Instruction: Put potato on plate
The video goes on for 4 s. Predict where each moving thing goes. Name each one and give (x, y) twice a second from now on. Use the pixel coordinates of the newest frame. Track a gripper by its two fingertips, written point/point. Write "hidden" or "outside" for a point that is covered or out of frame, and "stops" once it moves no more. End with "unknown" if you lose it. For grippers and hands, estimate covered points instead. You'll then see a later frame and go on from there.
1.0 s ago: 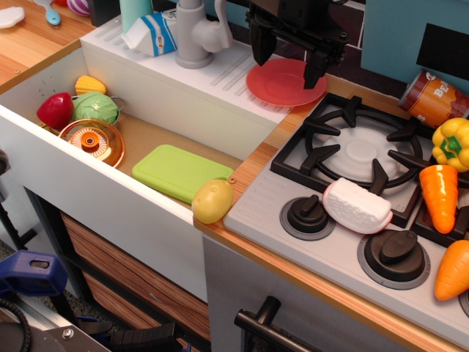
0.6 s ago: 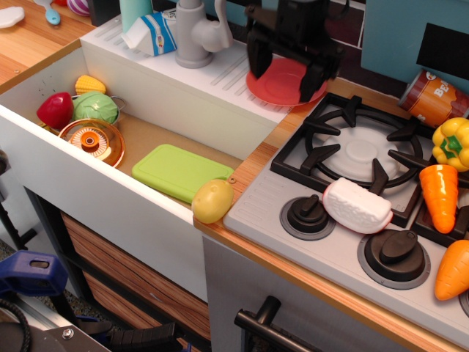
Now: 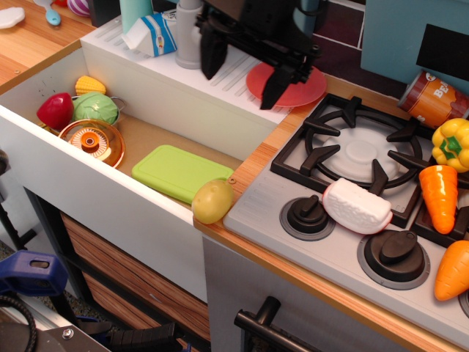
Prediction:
yellow toy potato: (213, 201) (213, 201) (213, 201) (208, 202) (193, 199) (225, 161) (295, 54) (306, 54) (300, 66)
black robot gripper: (209, 78)/(265, 109) (173, 144)/(230, 169) (172, 180)/(227, 200) (176, 193)/(229, 210) (174, 205)/(216, 215) (205, 165)/(247, 180) (276, 53)/(313, 73) (293, 52)/(324, 74) (292, 58)/(322, 84)

